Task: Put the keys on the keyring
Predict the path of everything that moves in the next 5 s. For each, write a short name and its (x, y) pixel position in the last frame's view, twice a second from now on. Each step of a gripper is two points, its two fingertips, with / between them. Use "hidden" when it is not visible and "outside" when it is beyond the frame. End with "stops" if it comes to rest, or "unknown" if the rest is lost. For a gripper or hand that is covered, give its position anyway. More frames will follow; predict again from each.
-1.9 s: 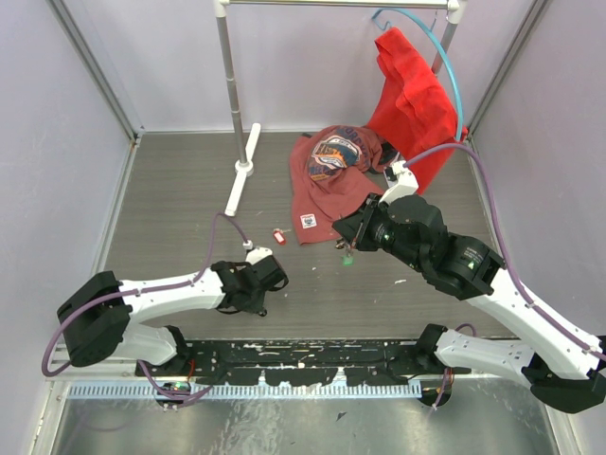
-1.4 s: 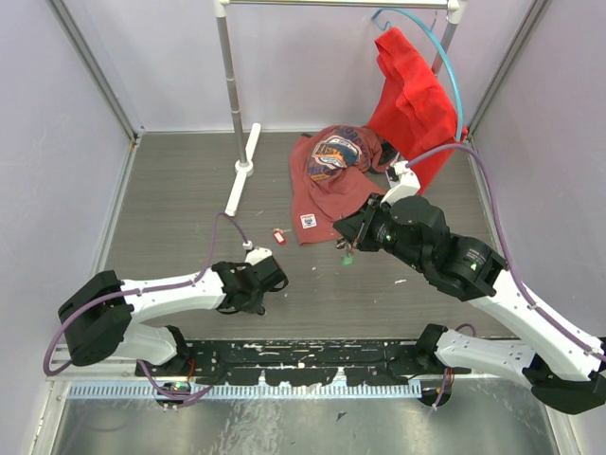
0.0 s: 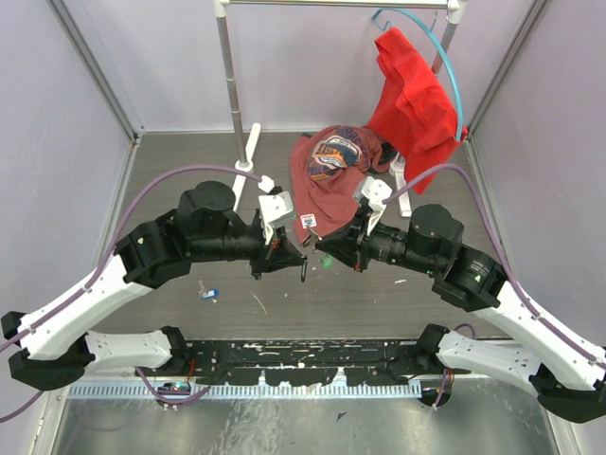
large metal keyring with keys: (315, 243) (314, 246) (314, 247) (313, 247) (312, 247) (314, 247) (316, 248) (322, 249) (324, 249) (324, 243) (325, 235)
key with black tag: (304, 267) (311, 268) (314, 268) (314, 267) (315, 266) (317, 266) (319, 265) (323, 265) (324, 264) (323, 255) (327, 245)
robot's left gripper: (303, 260)/(303, 260) (314, 262)/(314, 262) (313, 259)/(313, 259) (311, 258)/(311, 258) (313, 256)/(313, 256) (314, 255)/(314, 255) (315, 255)/(315, 255) (321, 256)/(321, 256) (321, 256)/(321, 256) (313, 250)/(318, 258) (294, 239)/(301, 251)
robot's right gripper: (318, 241)/(319, 240) (314, 247)/(315, 246) (317, 248)/(317, 247) (317, 249)/(318, 248) (317, 249)/(317, 248) (317, 250)/(318, 248) (319, 250)/(320, 249) (327, 250)/(327, 249) (328, 248)/(329, 247) (329, 241)/(330, 240) (334, 232)/(334, 231)

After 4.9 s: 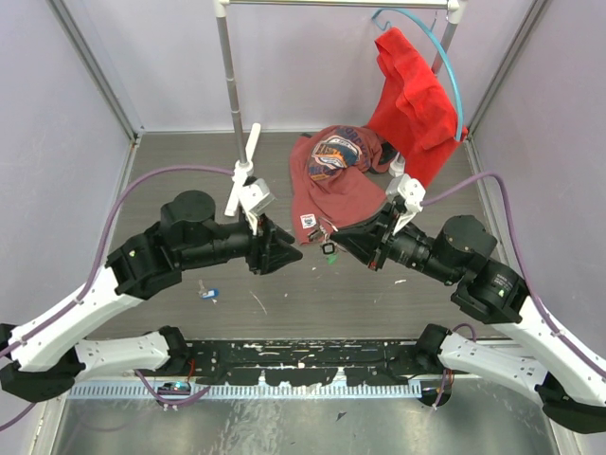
large metal keyring with keys: (325, 236) (329, 229) (323, 220) (320, 217) (317, 219) (326, 232) (320, 244) (290, 260) (286, 277) (310, 286) (321, 287)
key with black tag: (327, 246) (328, 239) (319, 230) (315, 228) (315, 230) (310, 231) (301, 241) (285, 259) (286, 273) (313, 281) (327, 284)
robot's left gripper: (295, 241)/(303, 253) (295, 221)/(301, 237) (307, 220)/(309, 229) (312, 218)/(314, 224) (316, 219)/(316, 220) (314, 220)/(314, 220) (301, 229)/(301, 229) (279, 248)/(279, 248) (272, 266)/(272, 266) (307, 273)/(307, 273) (313, 256)/(325, 266)
robot's right gripper: (333, 232)/(333, 231) (336, 218)/(336, 218) (330, 204)/(330, 204) (325, 207)/(325, 207) (321, 209)/(322, 209) (321, 211)/(325, 206) (350, 209)/(363, 200) (357, 214)/(383, 203) (359, 213)/(389, 203) (374, 214)/(404, 206) (381, 210)/(415, 209)

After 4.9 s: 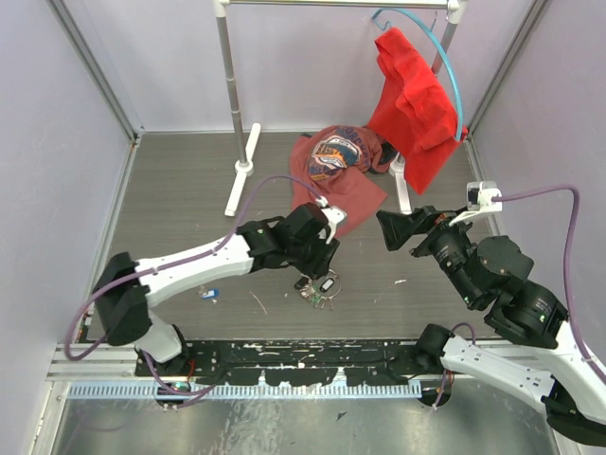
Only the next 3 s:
robot's left gripper: (315, 261)/(326, 270) (238, 215)/(267, 226) (179, 247)/(213, 250) (180, 250)/(214, 253) (184, 250)/(218, 253) (187, 250)/(221, 252) (171, 249)/(206, 250)
robot's right gripper: (379, 211)/(413, 209) (391, 217)/(427, 216) (400, 237)/(436, 235) (397, 238)/(434, 236) (399, 234)/(436, 235) (388, 234)/(427, 234) (403, 230)/(440, 232)

